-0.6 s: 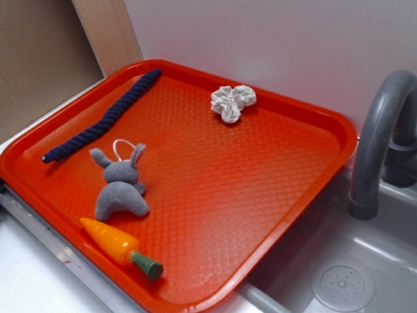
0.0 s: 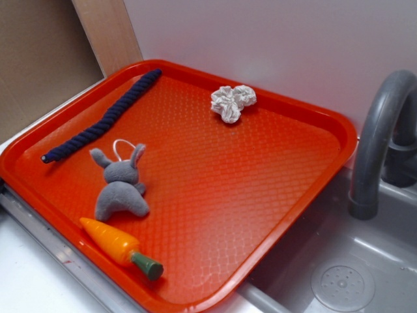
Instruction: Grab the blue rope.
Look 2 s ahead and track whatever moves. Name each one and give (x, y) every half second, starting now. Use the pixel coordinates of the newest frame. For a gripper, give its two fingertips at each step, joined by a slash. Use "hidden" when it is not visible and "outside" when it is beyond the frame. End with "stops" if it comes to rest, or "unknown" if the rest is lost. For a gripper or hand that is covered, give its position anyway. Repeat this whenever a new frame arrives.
black robot gripper: outside (29, 51)/(55, 52) (72, 86)/(99, 90) (105, 116)/(129, 122) (113, 112)/(134, 117)

